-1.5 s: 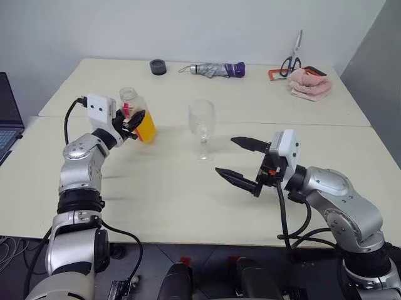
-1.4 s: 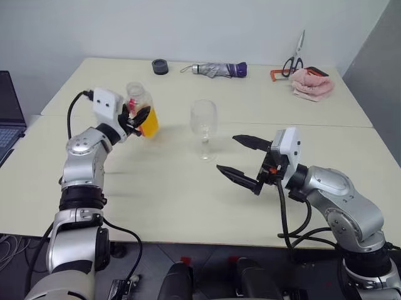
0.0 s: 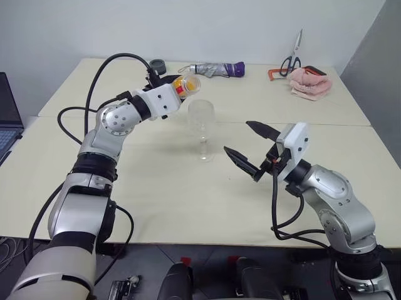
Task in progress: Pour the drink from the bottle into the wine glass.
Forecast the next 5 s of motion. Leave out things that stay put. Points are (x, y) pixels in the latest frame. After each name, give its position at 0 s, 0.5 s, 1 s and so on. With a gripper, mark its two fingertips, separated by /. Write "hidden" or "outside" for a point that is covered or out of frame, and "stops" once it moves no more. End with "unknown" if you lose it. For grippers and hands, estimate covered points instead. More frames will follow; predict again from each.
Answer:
clear bottle of orange drink: (175, 89) (175, 86) (176, 82) (176, 77) (175, 74) (174, 73) (174, 73) (172, 72) (173, 72) stops
left gripper: (182, 76)/(185, 98) (183, 74)/(183, 96) (184, 71)/(180, 92) (185, 69)/(177, 89) (185, 66)/(176, 87) (184, 64)/(175, 85) (184, 64)/(175, 85) (183, 64)/(174, 84) (183, 63)/(174, 83) stops

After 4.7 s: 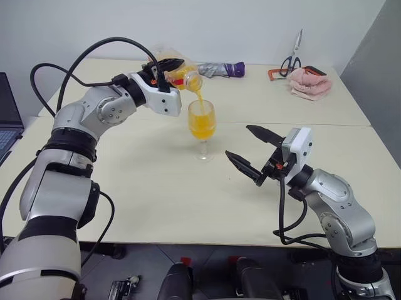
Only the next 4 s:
clear bottle of orange drink: (174, 69) (174, 68) (174, 65) (172, 65) (163, 67) (136, 104) (129, 121) (126, 127) (125, 127)
left gripper: (184, 60)/(174, 81) (185, 60)/(175, 81) (184, 57)/(174, 78) (180, 57)/(174, 77) (160, 56)/(173, 72) (120, 96)/(143, 99) (112, 112)/(135, 114) (107, 119)/(134, 121) (100, 121)/(137, 126)
right gripper: (246, 126)/(225, 151) (246, 126)/(225, 151) (246, 126)/(225, 151) (245, 126)/(225, 151) (243, 125)/(224, 152) (229, 140)/(215, 169) (219, 143)/(207, 174) (213, 144)/(202, 175) (213, 143)/(202, 174)

